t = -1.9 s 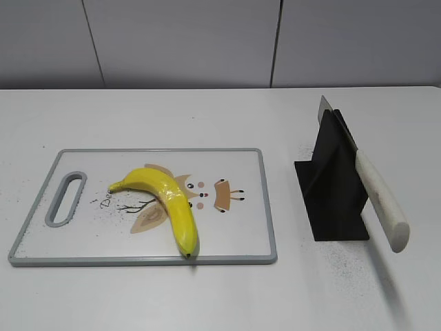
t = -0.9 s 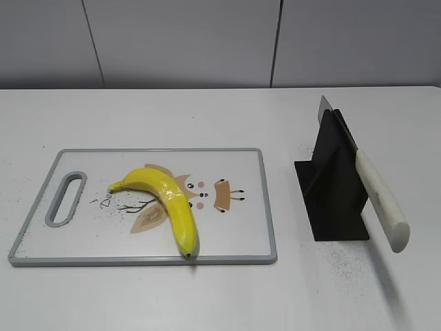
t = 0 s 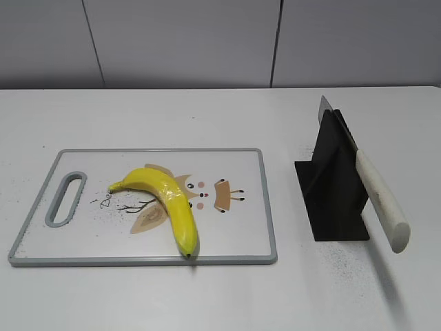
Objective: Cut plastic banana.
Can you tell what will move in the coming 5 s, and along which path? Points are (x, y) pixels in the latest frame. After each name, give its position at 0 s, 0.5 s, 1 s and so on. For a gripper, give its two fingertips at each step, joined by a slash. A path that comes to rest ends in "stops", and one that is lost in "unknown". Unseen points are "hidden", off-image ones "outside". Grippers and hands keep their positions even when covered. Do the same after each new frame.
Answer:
knife with white handle: (364, 170) (364, 170) (364, 170) (364, 170) (364, 170) (364, 170) (364, 171) (374, 159) (395, 84) (373, 56) (312, 87)
robot's right gripper: outside outside outside outside (369, 197)/(421, 198) (361, 220)/(398, 221) (372, 222)/(387, 223) (383, 210)/(399, 211) (409, 132)/(426, 133) (432, 103)/outside (388, 123)/(392, 113)

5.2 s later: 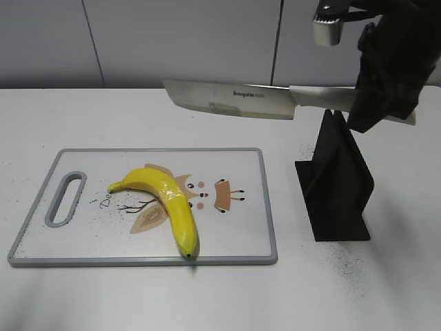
knife with white handle: (286, 101) (212, 110) (194, 128) (189, 144) (188, 166) (186, 186) (187, 158) (187, 128) (200, 103) (213, 79) (230, 57)
robot's left gripper: outside (54, 53)/(60, 94) (108, 114)/(101, 148) (109, 132)/(107, 140) (109, 138)/(109, 138) (125, 214)/(125, 214) (131, 181)/(131, 181) (124, 142)/(124, 142) (127, 117)/(134, 158) (82, 68)/(106, 104) outside
robot's right gripper: (361, 125)/(362, 115) (288, 119)/(287, 110) (271, 134)/(269, 125) (261, 131)/(259, 123) (257, 134)/(255, 126) (256, 196)/(254, 188) (259, 172)/(257, 163) (262, 133)/(260, 124) (261, 131)/(259, 123) (278, 125)/(276, 117) (276, 82)/(283, 76)

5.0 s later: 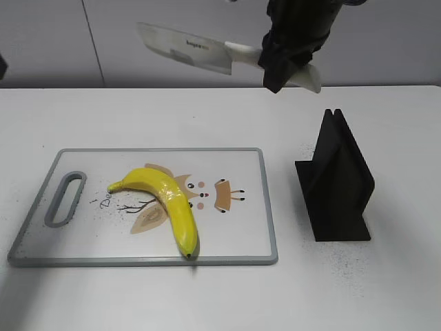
knife with white handle: (226, 57) (275, 61) (336, 111) (391, 125) (392, 138) (379, 150) (371, 164) (365, 172) stops
robot's left gripper: outside/(2, 72) outside outside stops
robot's right gripper: (276, 85)/(283, 79) (294, 88)/(306, 86) (350, 161)/(365, 160) (410, 178)/(427, 179) (405, 195)/(421, 196) (385, 204)/(400, 204) (380, 212)/(395, 212) (354, 212)/(413, 213) (376, 136)/(436, 124) outside outside

